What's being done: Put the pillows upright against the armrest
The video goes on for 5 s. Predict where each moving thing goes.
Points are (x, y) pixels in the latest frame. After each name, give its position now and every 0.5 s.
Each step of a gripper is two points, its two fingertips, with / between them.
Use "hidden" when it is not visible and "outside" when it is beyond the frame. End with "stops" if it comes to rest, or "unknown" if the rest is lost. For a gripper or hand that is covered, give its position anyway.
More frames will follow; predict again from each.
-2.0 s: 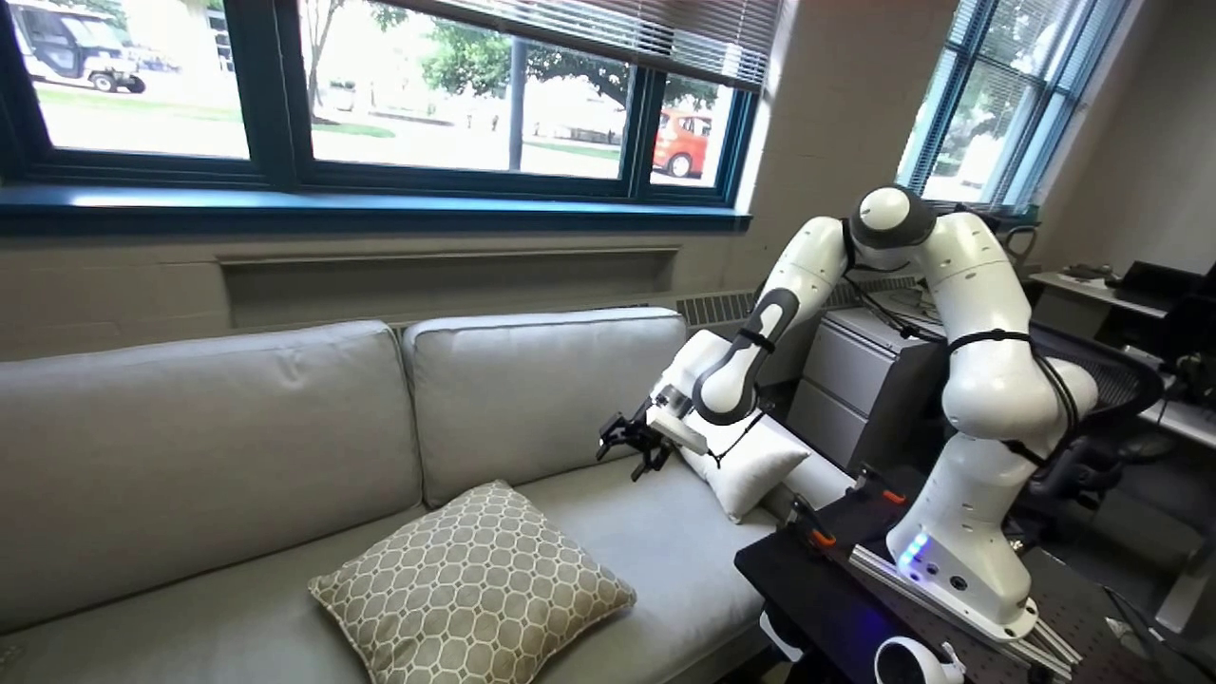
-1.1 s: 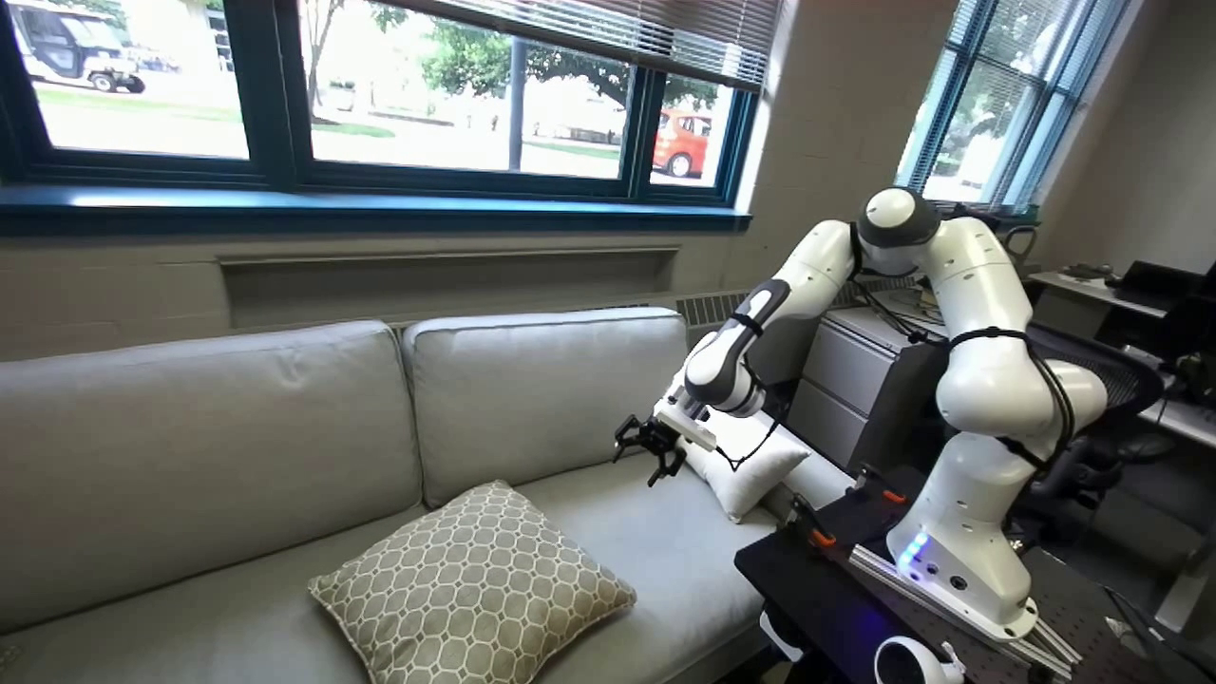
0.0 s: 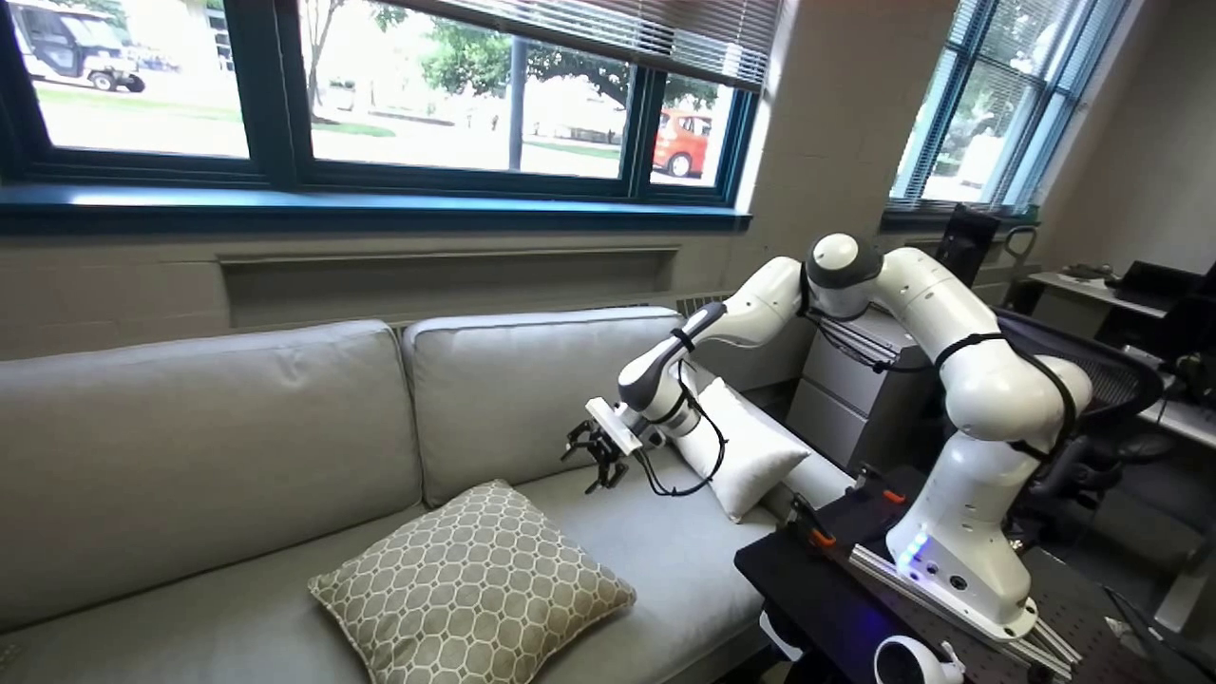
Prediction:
gripper: (588, 492)/(564, 462) (577, 479)/(561, 449) (576, 543)/(548, 515) (587, 574)/(551, 556) (644, 562)/(606, 558) (675, 545)/(639, 554) (675, 538)/(640, 549) (653, 523)/(619, 533) (616, 545)/(581, 557) (599, 546)/(565, 555) (580, 551)/(548, 554)

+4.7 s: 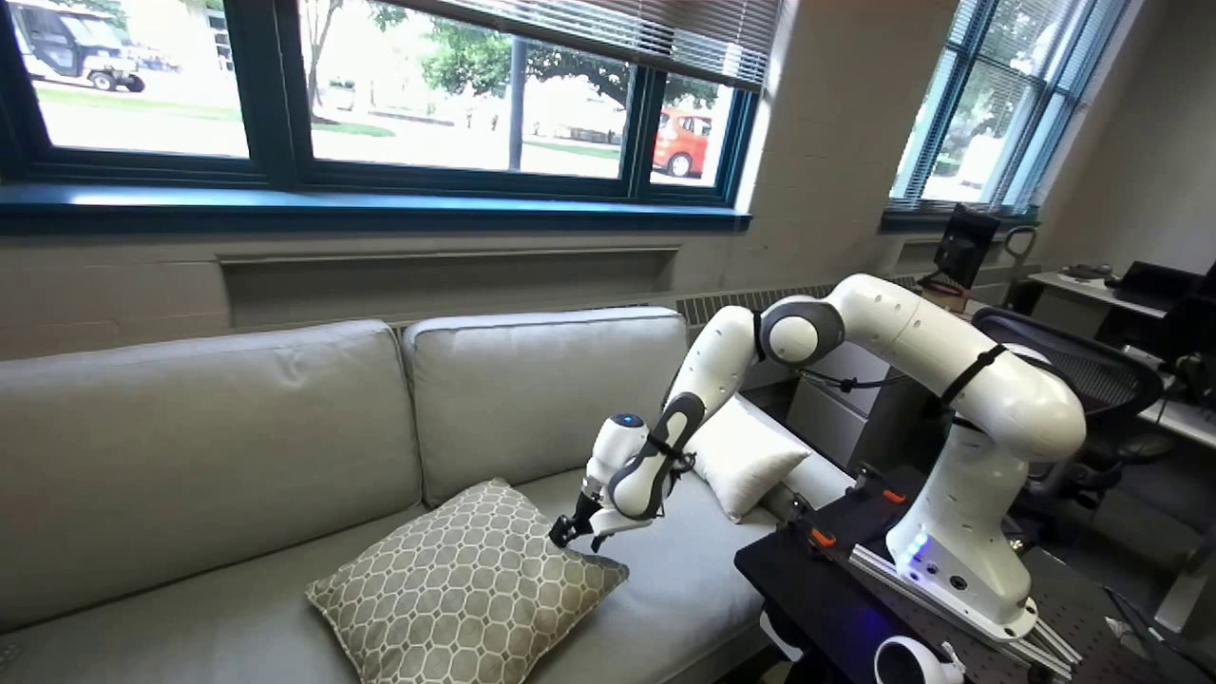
gripper: (592, 547)/(560, 554) (567, 555)/(536, 556) (565, 559)/(534, 560) (555, 566)/(539, 565) (541, 567)/(538, 567) (539, 548)/(535, 547) (600, 530)/(587, 532) (610, 532)/(583, 541) (619, 542)/(598, 552) (610, 544)/(590, 552) (596, 553)/(581, 553)

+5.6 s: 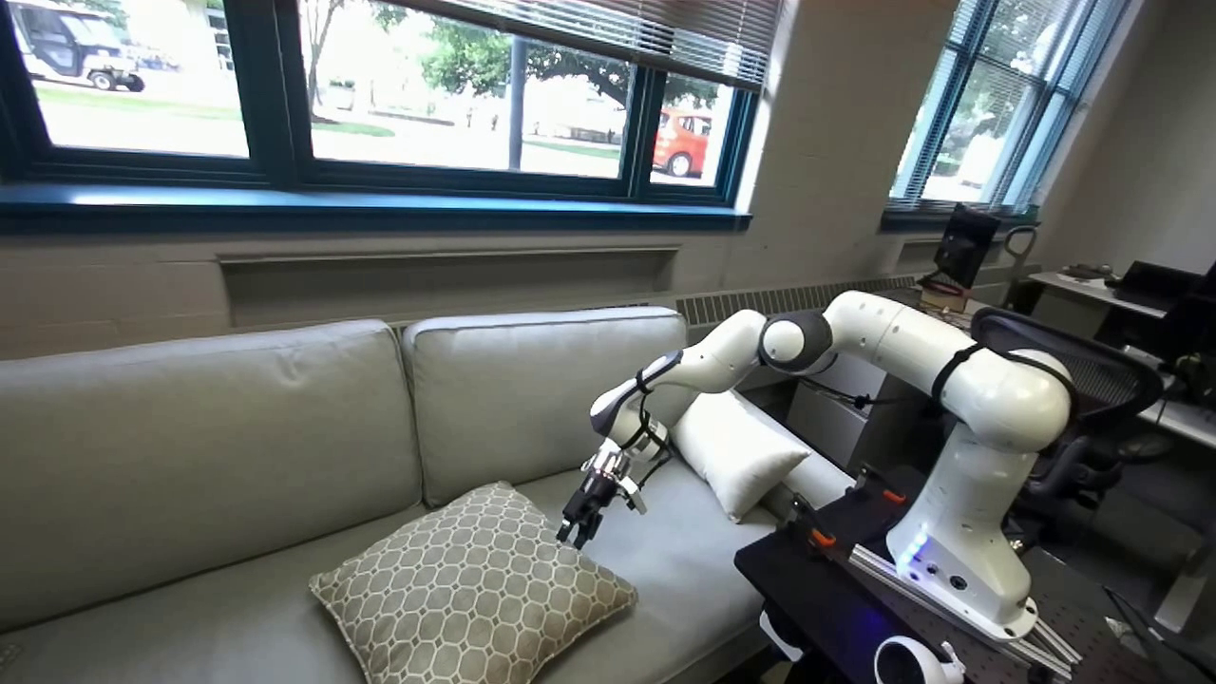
beige patterned pillow: (471, 591) (473, 593) (473, 593) (473, 593) (473, 592) (473, 591) (472, 591) (469, 590) (470, 588) (478, 577) (518, 544)
gripper: (574, 553)/(563, 541) (590, 558)/(571, 556) (592, 560)/(571, 558) (593, 570)/(573, 567) (595, 576)/(578, 573) (591, 583)/(584, 583) (587, 585)/(585, 585) (568, 572)/(565, 573) (569, 560)/(566, 560) (583, 527)/(580, 527) (588, 444)/(586, 443)

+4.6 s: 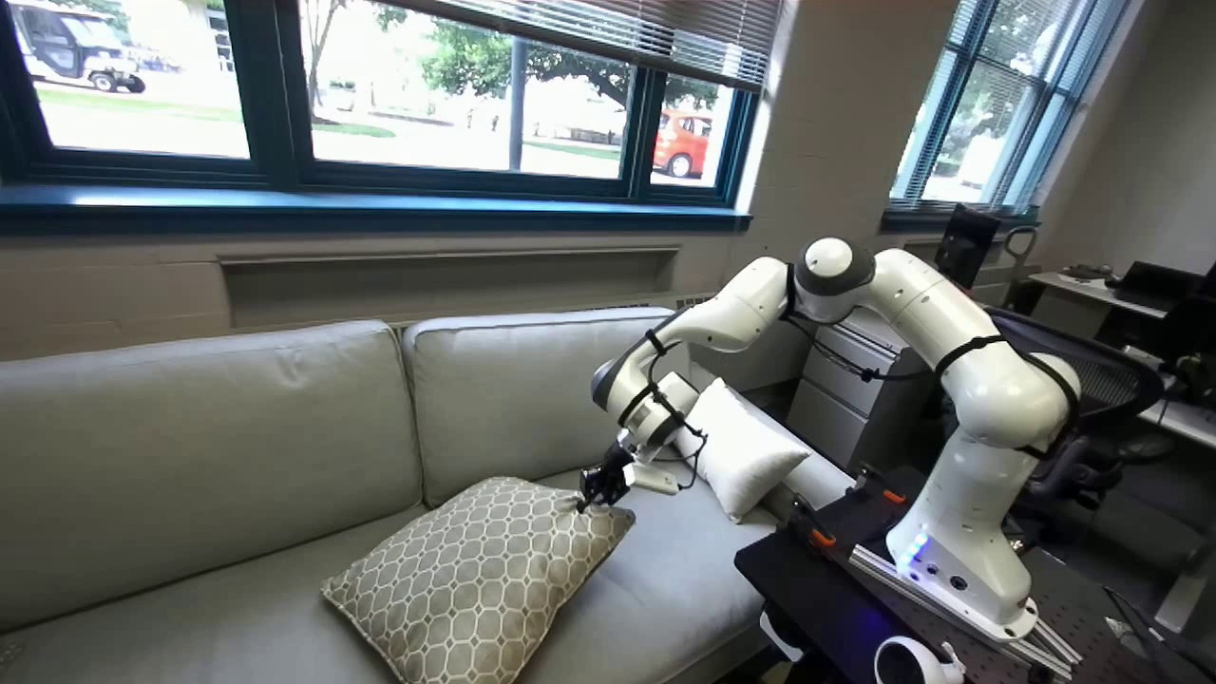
beige patterned pillow: (481, 574) (527, 536) (562, 531) (578, 537) stops
gripper: (583, 508)/(580, 507) (592, 435)/(589, 433) (612, 405)/(609, 403) (638, 351)/(637, 349) (674, 394)/(661, 389) (680, 430)/(655, 426) (685, 446)/(653, 439) (645, 447)/(615, 435) (659, 480)/(629, 470) (666, 498)/(635, 489) (658, 513)/(627, 503)

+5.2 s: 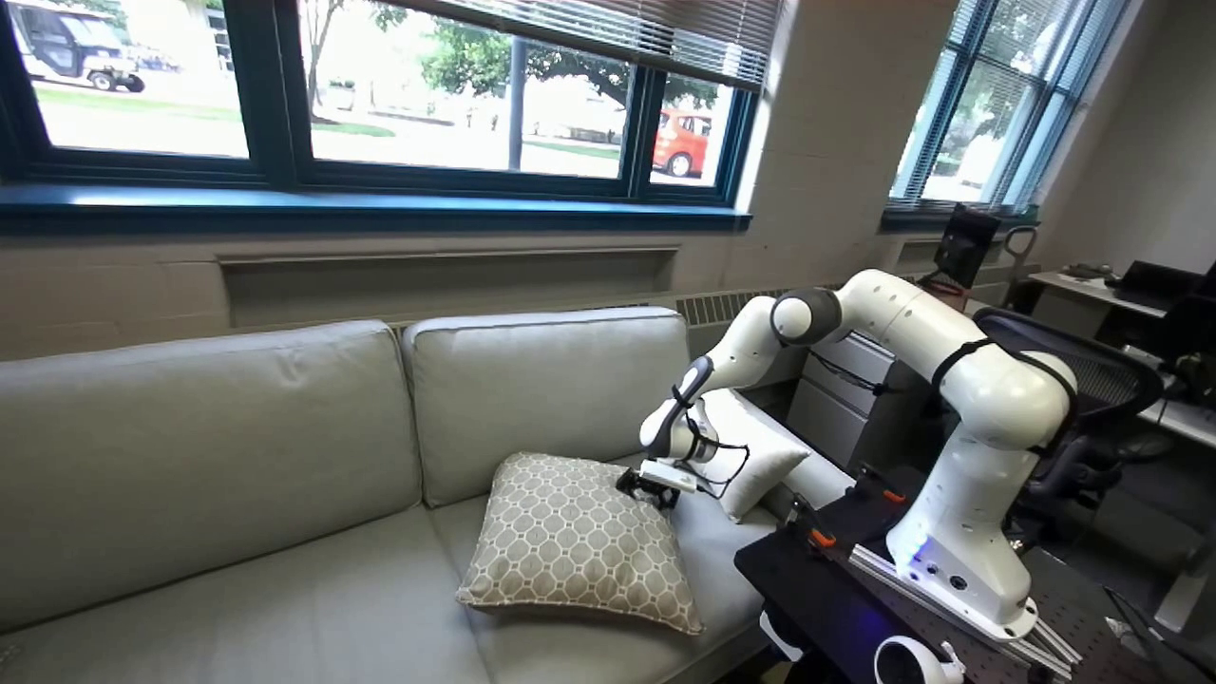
gripper: (653, 516)/(626, 507) (641, 509)/(631, 506) (625, 479)/(621, 478) (609, 420)/(606, 418) (612, 369)/(610, 368) (633, 411)/(622, 405) (663, 450)/(637, 440) (672, 517)/(639, 502) (685, 555)/(649, 540) stops

